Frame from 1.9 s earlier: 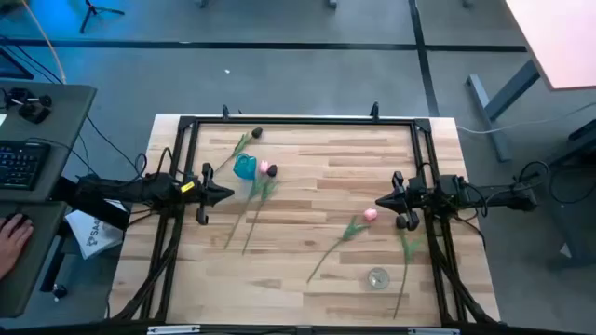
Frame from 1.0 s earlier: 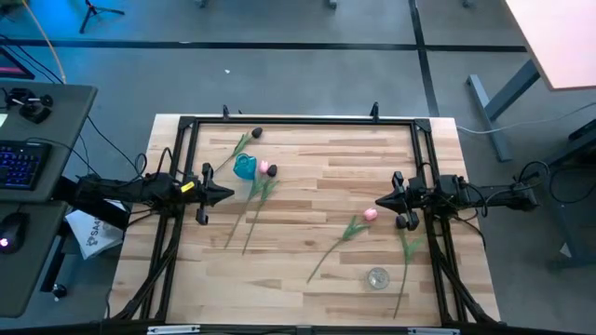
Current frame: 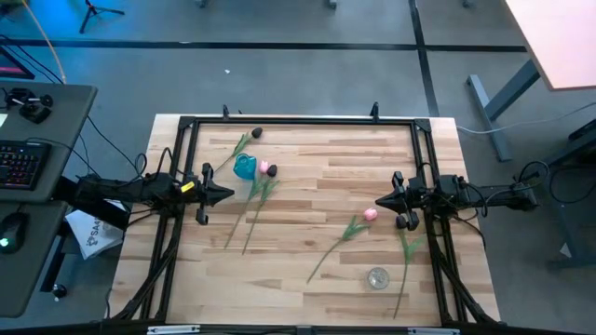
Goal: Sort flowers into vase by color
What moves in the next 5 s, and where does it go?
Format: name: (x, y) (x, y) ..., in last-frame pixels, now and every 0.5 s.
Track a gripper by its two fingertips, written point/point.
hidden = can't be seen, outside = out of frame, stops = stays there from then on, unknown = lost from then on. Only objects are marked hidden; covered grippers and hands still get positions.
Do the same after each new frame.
black tulip: (406, 256) (406, 256) (406, 256) (406, 256) (406, 256) (406, 256) (406, 256) (406, 256) (395, 236) (382, 211) (350, 184)
robot's right gripper: (376, 202)/(376, 202) (376, 202)/(376, 202) (376, 202)/(376, 202) (397, 167)/(397, 167) (368, 165)/(368, 165) (393, 235)/(405, 228) (399, 259)/(412, 255) (403, 262)/(416, 259) (404, 258)/(412, 256) (390, 246)/(390, 246) (343, 185)/(343, 184)

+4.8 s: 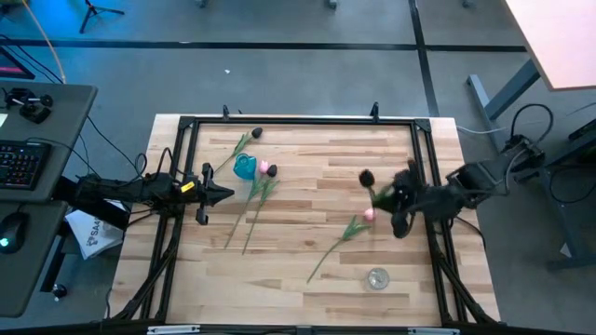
black tulip: (374, 196) (315, 165) (255, 135) (240, 128) (242, 144) (246, 155) (250, 165) stops
robot's left gripper: (234, 193)/(234, 193) (234, 193)/(234, 193) (234, 193)/(234, 193) (234, 193)/(234, 193) (234, 193)/(234, 193) (234, 193)/(234, 193) (231, 188)/(231, 188) (207, 129)/(207, 129) (218, 121)/(221, 122) (222, 141)/(229, 143) (232, 147)/(239, 149)
robot's right gripper: (372, 203)/(372, 202) (288, 159)/(288, 158) (249, 127)/(249, 127) (243, 134)/(243, 134) (244, 142)/(250, 130) (280, 138)/(287, 118) (328, 171)/(332, 153) (334, 178)/(343, 166) (330, 174)/(340, 164) (331, 169)/(342, 159) (331, 169)/(342, 159)

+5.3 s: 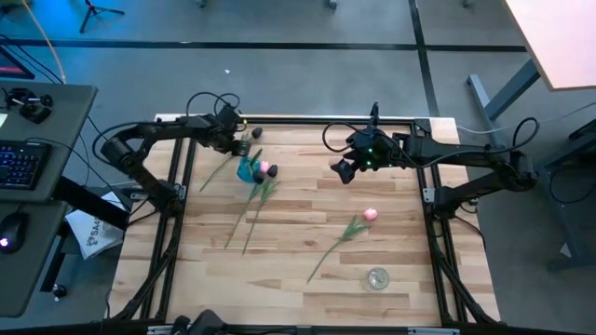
black tulip: (254, 167) (258, 166) (260, 161) (262, 157) (268, 162) (291, 202) (301, 219) stops
black tulip: (235, 154) (231, 154) (217, 138) (204, 122) (208, 124) (213, 133) (219, 146) (226, 163) (232, 180) (235, 187) (235, 187)
teal vase: (249, 170) (248, 172) (247, 174) (246, 175) (248, 177) (257, 185) (261, 189) stops
robot's left gripper: (232, 151)/(239, 152) (231, 153)/(232, 153) (226, 114)/(226, 114) (208, 112)/(208, 112) (216, 128)/(216, 128) (222, 135)/(223, 137) (220, 131)/(223, 136) (246, 139)/(249, 145) (262, 174)/(264, 184) (272, 189)/(268, 204) (277, 188)/(271, 202)
robot's right gripper: (331, 167)/(343, 157) (331, 167)/(342, 157) (329, 156)/(339, 147) (327, 153)/(336, 143) (326, 147)/(335, 137) (338, 124)/(347, 111) (345, 124)/(356, 110) (346, 168)/(354, 153) (358, 172)/(363, 155) (358, 172)/(364, 157) (356, 163)/(364, 151)

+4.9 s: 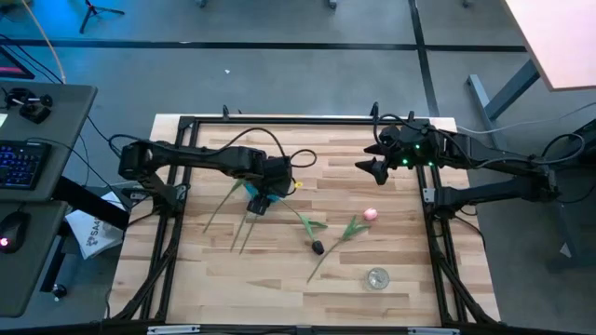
black tulip: (303, 221) (303, 221) (313, 210) (319, 184) (310, 157) (286, 120) (253, 121) (234, 126) (224, 131) stops
teal vase: (262, 191) (261, 191) (265, 179) (265, 160) (257, 151) (257, 142) (258, 144) (247, 144) (227, 143) (219, 143) (219, 143)
robot's left gripper: (277, 186)/(272, 200) (276, 190)/(271, 203) (278, 188)/(275, 197) (284, 150)/(285, 161) (269, 148)/(272, 158) (260, 123)/(263, 130) (258, 126)/(259, 131) (240, 119)/(247, 123) (221, 122)/(229, 124) (214, 130)/(223, 131) (215, 130)/(225, 132)
robot's right gripper: (356, 164)/(364, 152) (356, 163)/(364, 151) (356, 164)/(364, 151) (356, 164)/(364, 151) (356, 135)/(365, 121) (356, 133)/(365, 119) (350, 133)/(358, 120) (338, 140)/(347, 127) stops

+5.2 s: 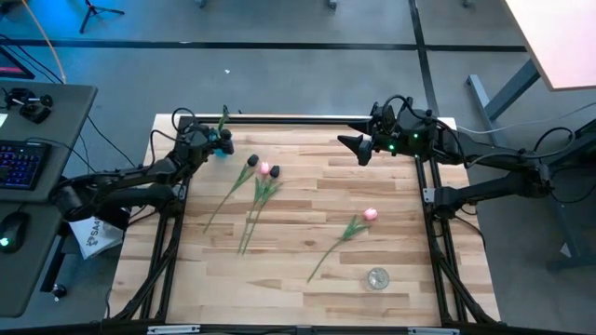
robot's left gripper: (215, 129)/(225, 131) (214, 126)/(228, 130) (207, 130)/(221, 138) (219, 148)/(230, 158) (231, 168)/(238, 180) (235, 208)/(236, 222) (230, 216)/(238, 226) (237, 204)/(246, 213) (227, 191)/(240, 199) (232, 188)/(242, 195) (239, 192)/(239, 192)

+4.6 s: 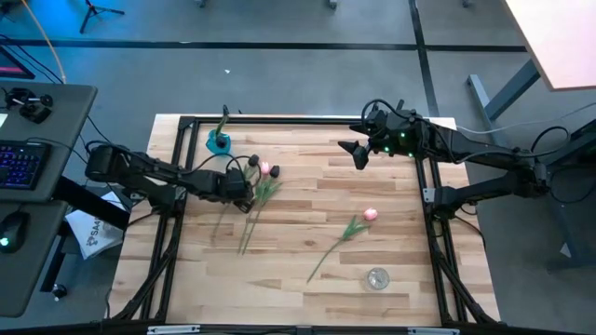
black tulip: (237, 190) (244, 189) (252, 188) (218, 137) (173, 73) (185, 81) (192, 83) (201, 87) (206, 97) (207, 107) (203, 109)
robot's left gripper: (234, 190)/(241, 194) (237, 193)/(237, 193) (251, 198)/(251, 198) (214, 112)/(214, 112) (181, 81)/(181, 81) (191, 86)/(191, 86) (197, 91)/(197, 91) (204, 94)/(204, 94) (206, 100)/(208, 100) (202, 103)/(211, 107) (188, 91)/(198, 96)

